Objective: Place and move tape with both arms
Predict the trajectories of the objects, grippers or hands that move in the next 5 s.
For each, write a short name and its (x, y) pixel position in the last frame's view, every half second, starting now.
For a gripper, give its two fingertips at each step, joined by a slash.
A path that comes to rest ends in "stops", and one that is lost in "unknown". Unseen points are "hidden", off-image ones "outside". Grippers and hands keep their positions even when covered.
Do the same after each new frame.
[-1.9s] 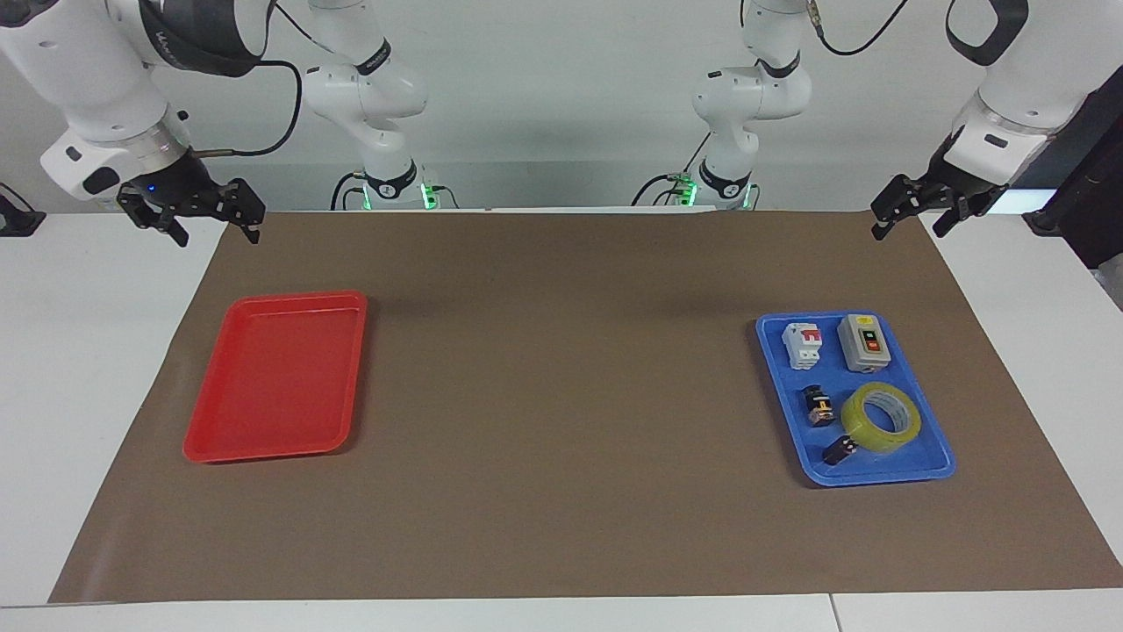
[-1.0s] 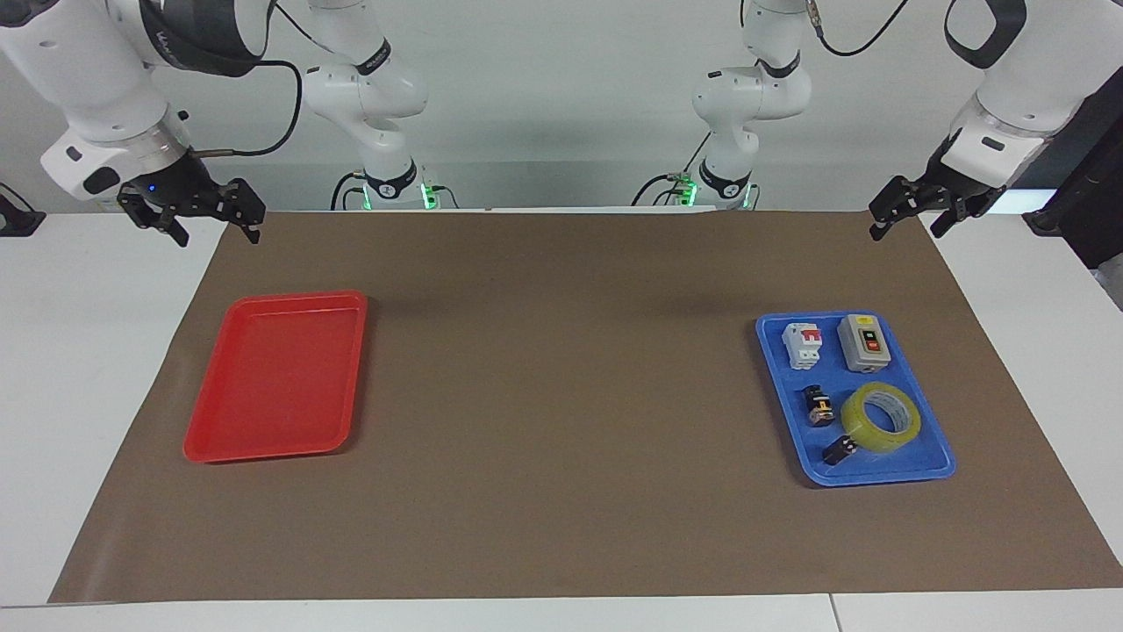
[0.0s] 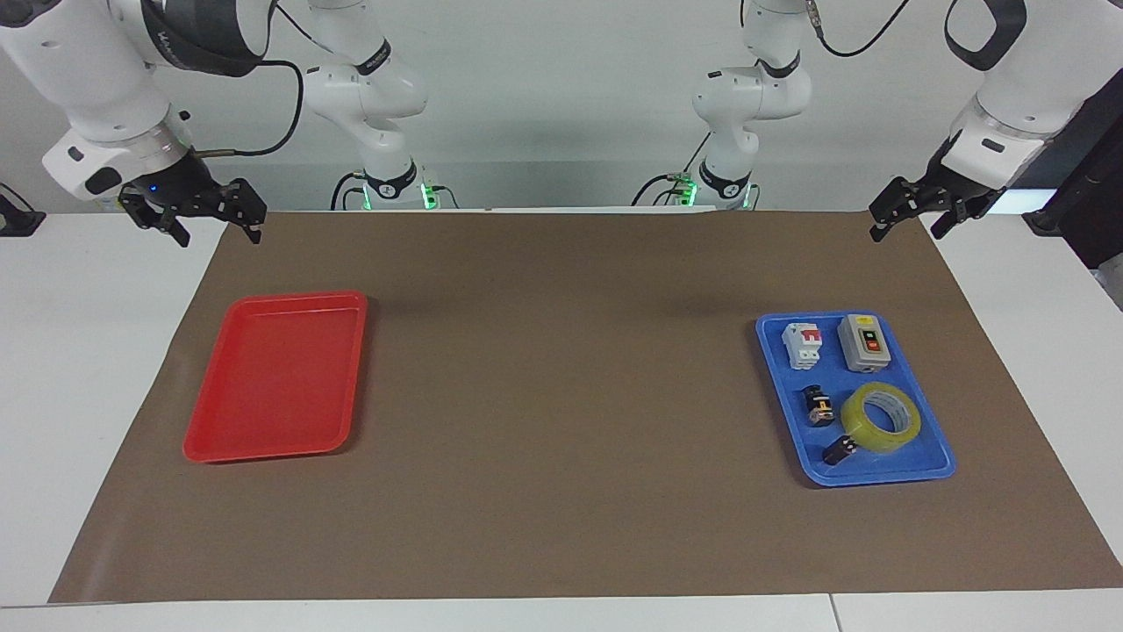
yellow tape roll: (881, 418) (881, 418) (881, 418) (881, 418) (881, 418) (881, 418) (889, 409) (866, 386) (747, 373) (623, 371) (568, 374)
robot's left gripper: (882, 235)/(939, 232) (900, 310)/(951, 301) (904, 382)/(943, 364) (888, 411)/(921, 388) (888, 410)/(917, 387) (877, 412)/(907, 391) (891, 407)/(899, 402) (916, 367)/(924, 362) (759, 375)/(770, 372) (639, 367)/(649, 364) (579, 376)/(589, 373)

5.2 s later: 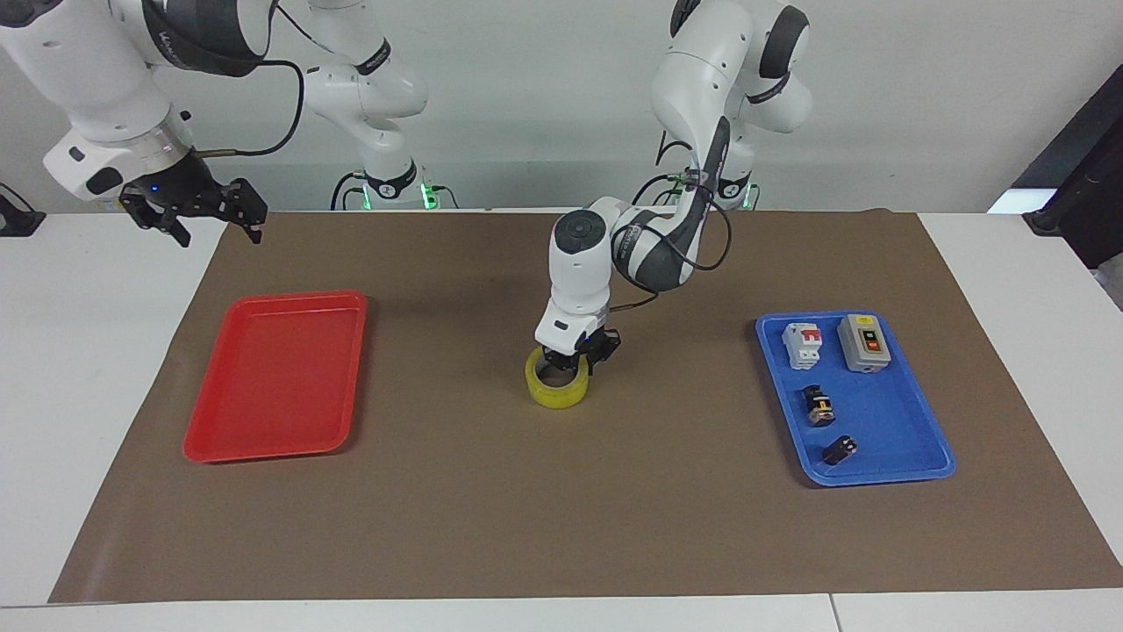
yellow tape roll: (558, 376) (558, 376) (558, 376) (558, 376) (558, 376) (558, 376) (552, 373) (539, 368) (418, 367) (295, 361) (275, 365)
robot's left gripper: (576, 378)/(588, 375) (577, 369)/(623, 358) (723, 347)/(773, 335) (835, 306)/(888, 299) (879, 267)/(933, 261) (871, 265)/(925, 259) stops
robot's right gripper: (188, 240)/(254, 238) (190, 241)/(257, 238) (238, 253)/(303, 246) (450, 324)/(508, 318) (503, 374)/(552, 369) (501, 372)/(545, 368) (509, 372)/(540, 369) (516, 369)/(526, 368) (370, 376)/(383, 374) (245, 370)/(258, 366) (241, 375)/(253, 372)

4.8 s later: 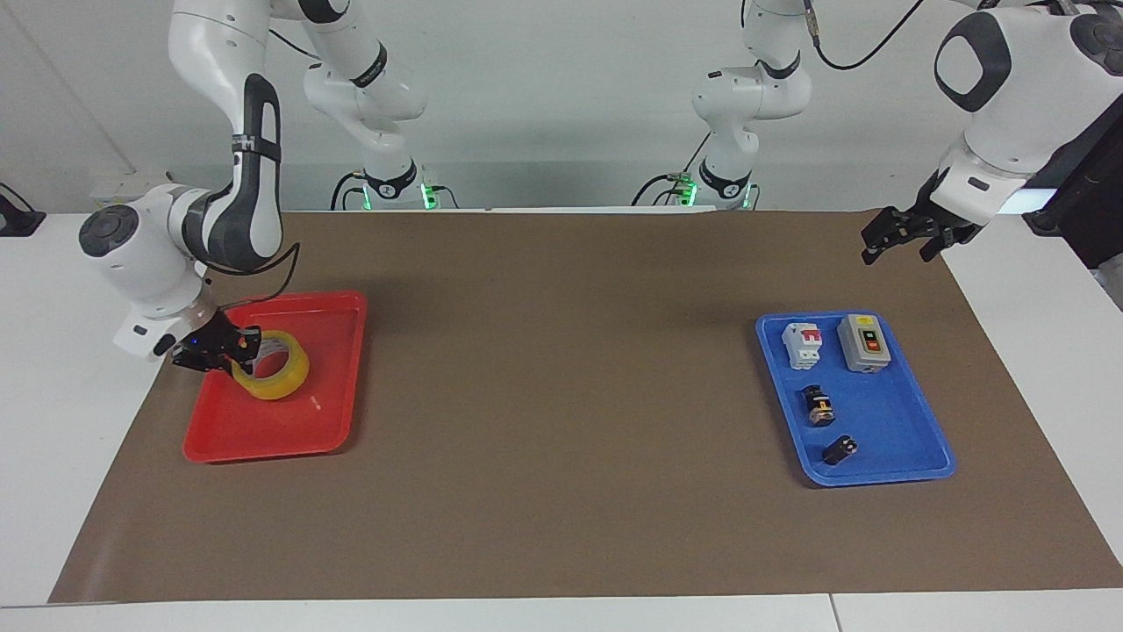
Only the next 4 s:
robot's right gripper: (235, 374)/(247, 371) (252, 377)/(264, 374) (233, 373)/(271, 364) (170, 303)/(234, 293) (159, 232)/(224, 226) (174, 234)/(241, 228) stops

